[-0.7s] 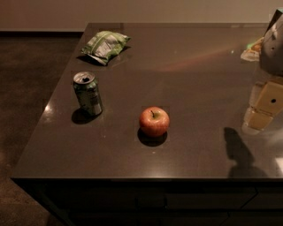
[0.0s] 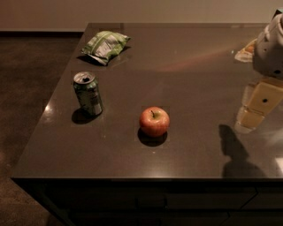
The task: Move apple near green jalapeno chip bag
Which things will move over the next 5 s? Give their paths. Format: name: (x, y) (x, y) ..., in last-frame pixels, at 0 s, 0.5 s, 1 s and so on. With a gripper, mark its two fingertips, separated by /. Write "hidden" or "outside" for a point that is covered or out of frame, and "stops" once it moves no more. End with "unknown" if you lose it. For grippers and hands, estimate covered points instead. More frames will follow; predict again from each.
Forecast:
red apple: (154, 122) (154, 122) (154, 122) (154, 122) (154, 122) (154, 122) (155, 117) (155, 105) (157, 82) (149, 72) (145, 68)
robot gripper: (242, 130)/(237, 57) (217, 135)/(214, 66) (191, 139)/(191, 75) (174, 149)/(172, 85) (161, 152)/(158, 92) (154, 143)/(154, 102) (153, 134)/(153, 103) (153, 120)/(154, 93) (153, 95)/(157, 73) (143, 83)/(151, 64) (139, 78)/(147, 60)

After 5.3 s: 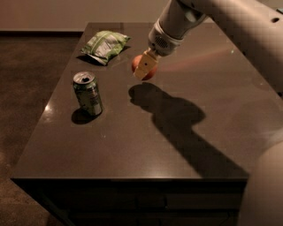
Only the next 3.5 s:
red apple: (144, 68) (138, 61) (130, 56) (123, 57) (119, 58) (116, 60) stops
robot gripper: (138, 77)/(146, 59) (132, 70)/(140, 53) (124, 64)/(133, 49) (116, 65)/(126, 50) (111, 66)/(122, 51) (109, 67)/(120, 53) (105, 70)/(122, 50) (101, 72)/(124, 48)

